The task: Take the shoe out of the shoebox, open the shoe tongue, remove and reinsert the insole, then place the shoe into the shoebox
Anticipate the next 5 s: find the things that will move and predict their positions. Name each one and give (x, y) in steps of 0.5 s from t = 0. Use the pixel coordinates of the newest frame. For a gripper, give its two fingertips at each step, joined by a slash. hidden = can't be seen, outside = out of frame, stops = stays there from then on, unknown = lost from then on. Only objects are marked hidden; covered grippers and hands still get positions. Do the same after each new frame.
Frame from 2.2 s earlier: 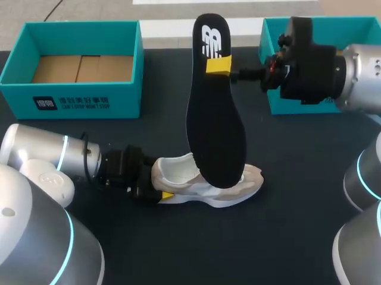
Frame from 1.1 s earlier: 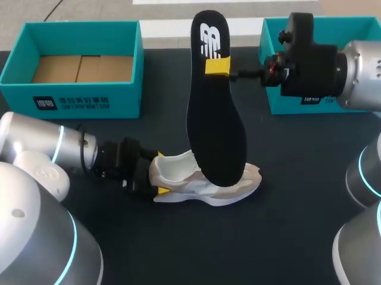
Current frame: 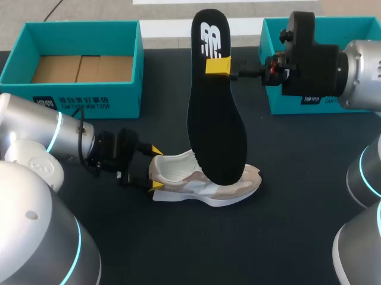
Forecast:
robot's left gripper: (160, 160)/(161, 187) (158, 156)/(158, 184) (158, 154)/(157, 183) (159, 146)/(159, 174) (161, 141)/(161, 169) (169, 141)/(170, 168) (187, 146)/(188, 167) (195, 157)/(195, 168) (197, 165)/(197, 166) (194, 163)/(194, 164) (195, 157)/(194, 158)

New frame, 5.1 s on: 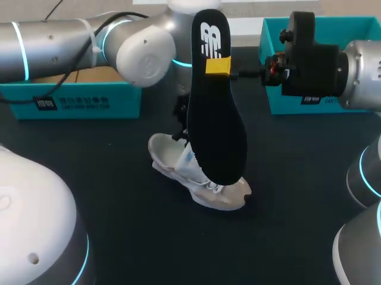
white and beige sneaker: (199, 174) (196, 175) (195, 175) (194, 175) (193, 176) (194, 180) stops
black and blue insole: (215, 102) (215, 102) (215, 102) (215, 102) (215, 102) (215, 102) (221, 100) (241, 90) (267, 77) (272, 79) (268, 83)
robot's left gripper: (195, 157)/(194, 158) (194, 159)/(193, 160) (195, 155)/(194, 155) (200, 157)/(199, 156) (202, 166)/(201, 166) (215, 171)/(204, 168) (235, 152)/(203, 149) (236, 122)/(202, 126) (226, 95)/(191, 105) (208, 84)/(177, 99) (202, 82)/(177, 104)
robot's right gripper: (206, 69)/(206, 70) (206, 70)/(206, 70) (206, 70)/(206, 70) (206, 70)/(206, 70) (206, 70)/(206, 70) (206, 70)/(206, 70) (208, 69)/(208, 69) (239, 48)/(239, 49) (263, 39)/(263, 40) (271, 40)/(271, 41) (265, 49)/(264, 50)

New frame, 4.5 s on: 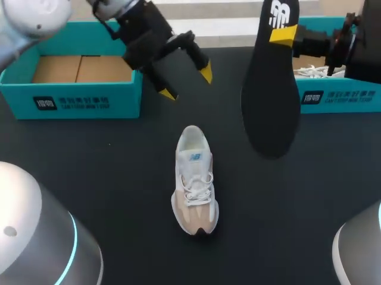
black and blue insole: (272, 79) (268, 83) (249, 81) (240, 84) (232, 84) (229, 91) (220, 99) (209, 102) (203, 102) (195, 100) (183, 98)
robot's left gripper: (208, 84)/(177, 99) (202, 82)/(177, 104) (200, 84)/(177, 106) (200, 80)/(182, 104) (198, 80)/(185, 107) (194, 86)/(189, 113) (194, 88)/(192, 114) (198, 87)/(199, 114) (209, 97)/(209, 102) (203, 99)/(203, 101) (185, 98)/(185, 100)
robot's right gripper: (271, 40)/(271, 41) (265, 49)/(264, 50) (246, 48)/(246, 49) (240, 51)/(240, 52) (230, 52)/(230, 53) (231, 61)/(231, 62) (219, 77)/(219, 78) (211, 76)/(211, 77) (204, 77)/(204, 78) (203, 72)/(203, 86) (212, 73)/(216, 101)

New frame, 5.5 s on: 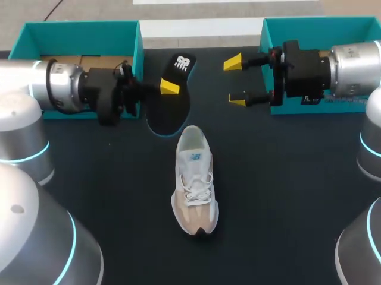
black and blue insole: (171, 97) (168, 94) (169, 96) (165, 93) (163, 89) (166, 84) (167, 85) (172, 94) (178, 107) (183, 110) (187, 111)
robot's left gripper: (178, 94)/(178, 96) (175, 92)/(176, 94) (176, 93)/(176, 95) (173, 91)/(173, 94) (171, 91)/(171, 94) (173, 91)/(173, 93) (172, 88)/(172, 89) (177, 90)/(177, 90) (183, 99)/(183, 97) (187, 101)/(187, 99) (191, 100)/(191, 98)
robot's right gripper: (223, 71)/(228, 99) (234, 80)/(237, 107) (242, 80)/(244, 108) (242, 81)/(244, 108) (242, 81)/(244, 108) (242, 81)/(244, 108) (242, 81)/(244, 108) (242, 81)/(244, 108) (242, 81)/(244, 108) (233, 88)/(241, 114) (215, 81)/(236, 106)

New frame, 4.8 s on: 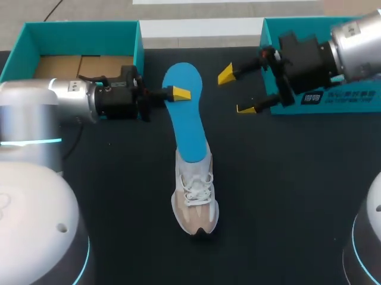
robot's right gripper: (219, 85)/(236, 110) (213, 80)/(237, 103) (209, 79)/(240, 95) (200, 75)/(236, 82) (193, 79)/(232, 80) (171, 81)/(211, 77) (164, 84)/(205, 79) (164, 84)/(205, 79) (162, 82)/(202, 81) (188, 82)/(226, 84) (206, 91)/(240, 96)

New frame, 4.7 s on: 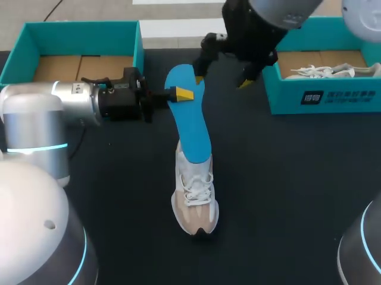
black and blue insole: (188, 112) (188, 112) (188, 112) (188, 112) (188, 112) (188, 112) (188, 112) (185, 99) (181, 82) (177, 71) (174, 64)
robot's left gripper: (193, 100)/(192, 98) (193, 100)/(192, 98) (193, 100)/(192, 98) (193, 100)/(192, 98) (193, 100)/(192, 98) (193, 100)/(192, 98) (193, 100)/(192, 98) (191, 91)/(191, 90) (185, 79)/(184, 79) (183, 74)/(183, 75) (181, 72)/(181, 74)
robot's right gripper: (197, 84)/(235, 87) (208, 91)/(239, 99) (210, 90)/(233, 103) (218, 94)/(232, 109) (227, 94)/(234, 112) (231, 88)/(236, 107) (231, 85)/(236, 105) stops

